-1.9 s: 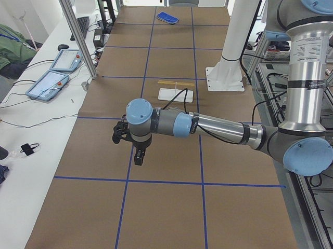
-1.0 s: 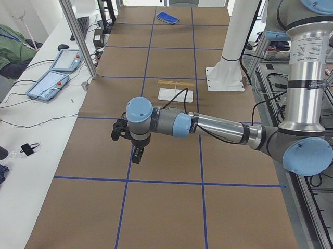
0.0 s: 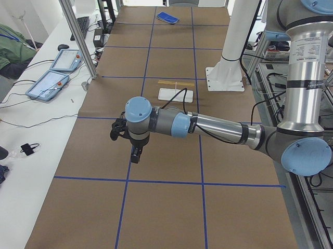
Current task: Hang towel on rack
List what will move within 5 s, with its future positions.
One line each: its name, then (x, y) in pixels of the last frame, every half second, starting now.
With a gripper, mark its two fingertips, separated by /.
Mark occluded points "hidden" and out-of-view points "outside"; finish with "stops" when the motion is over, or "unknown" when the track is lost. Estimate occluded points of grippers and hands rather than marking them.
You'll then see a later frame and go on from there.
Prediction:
robot's right gripper: (164, 6)/(162, 1) (159, 11)/(156, 6) (158, 13)/(154, 9) (159, 14)/(154, 10) (160, 15)/(155, 11) (160, 15)/(156, 12) (159, 16)/(155, 12) (159, 17)/(156, 13) (160, 18)/(157, 15) (158, 18)/(157, 17) (157, 18)/(157, 18)

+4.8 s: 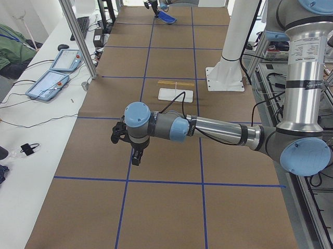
blue towel: (166, 17) (164, 17) (161, 17) (154, 19) (149, 26) (144, 34) (143, 41) (149, 48) (155, 55) (158, 58) (159, 58)
robot's left gripper: (138, 162)/(144, 144) (138, 162)/(144, 144) (135, 158)/(142, 141) (127, 150)/(137, 135) (124, 141)/(135, 128) (124, 116)/(131, 103) (132, 91)/(134, 78) (139, 77)/(134, 65) (147, 70)/(138, 60) (153, 66)/(144, 58) (157, 64)/(149, 56)
robot's right gripper: (158, 18)/(157, 18) (156, 18)/(156, 17) (151, 13)/(151, 13) (143, 10)/(143, 10) (137, 18)/(137, 18) (137, 29)/(136, 29) (140, 39)/(140, 38) (149, 41)/(149, 41) (155, 45)/(155, 45) stops

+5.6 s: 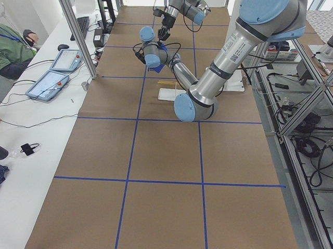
blue towel: (160, 58) (162, 57) (163, 56) (164, 55) (169, 61) (173, 68) (178, 74) (177, 77) (175, 80) (172, 81) (171, 84)
robot's left gripper: (155, 61)/(154, 60) (153, 60)/(152, 60) (146, 60)/(146, 59) (156, 56)/(156, 56) (166, 58)/(166, 58) (174, 65)/(174, 65) (175, 71)/(175, 71) (176, 74)/(176, 74) (169, 77)/(169, 77) (162, 77)/(163, 70) (154, 75)/(156, 63)
robot's right gripper: (158, 46)/(158, 46) (162, 46)/(160, 45) (165, 41)/(162, 38) (156, 41)/(154, 36) (147, 39)/(145, 33) (141, 33)/(139, 27) (139, 28)/(136, 22) stops

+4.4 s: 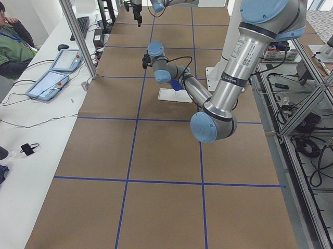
blue towel: (173, 80) (171, 83) (169, 86) stops
robot's left gripper: (164, 77)/(164, 72) (157, 77)/(159, 65) (146, 71)/(148, 58) (136, 75)/(137, 62) (123, 94)/(128, 82) (117, 125)/(125, 113) (128, 159)/(133, 144) (139, 174)/(144, 156) (139, 171)/(144, 153) stops
robot's right gripper: (139, 27)/(136, 21) (139, 27)/(136, 21) (139, 24)/(136, 18) (141, 14)/(139, 9) (151, 7)/(149, 3) (156, 6)/(155, 1) stops

